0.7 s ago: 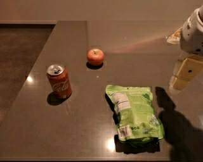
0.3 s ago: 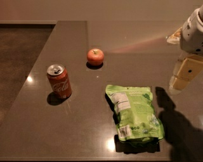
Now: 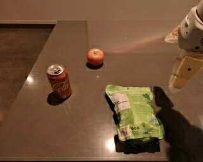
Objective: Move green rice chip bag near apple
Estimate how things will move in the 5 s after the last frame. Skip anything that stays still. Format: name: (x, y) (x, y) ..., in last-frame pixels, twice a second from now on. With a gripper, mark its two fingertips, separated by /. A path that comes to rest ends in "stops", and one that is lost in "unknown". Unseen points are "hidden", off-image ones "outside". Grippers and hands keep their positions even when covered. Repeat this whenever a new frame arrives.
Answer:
green rice chip bag: (135, 115) (135, 115) (135, 115) (135, 115) (135, 115) (134, 114) (133, 113) (133, 108) (131, 98) (126, 85) (122, 77)
robot gripper: (165, 40)/(173, 91) (153, 50)/(174, 105) (137, 65)/(173, 120) (119, 83)/(171, 134) (111, 98)/(170, 140) (109, 111)/(167, 142) (117, 120)/(160, 138) (120, 116)/(152, 128) (119, 103)/(142, 114) (116, 86)/(131, 98) (113, 74)/(124, 87)

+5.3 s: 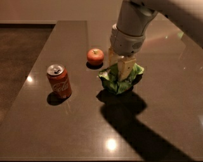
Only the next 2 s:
green rice chip bag: (120, 73) (119, 69) (119, 65) (116, 64) (115, 65)
robot gripper: (111, 68)/(120, 81) (110, 63)/(118, 76) (110, 60)/(116, 72) (107, 55)/(115, 71) (102, 45)/(119, 77)

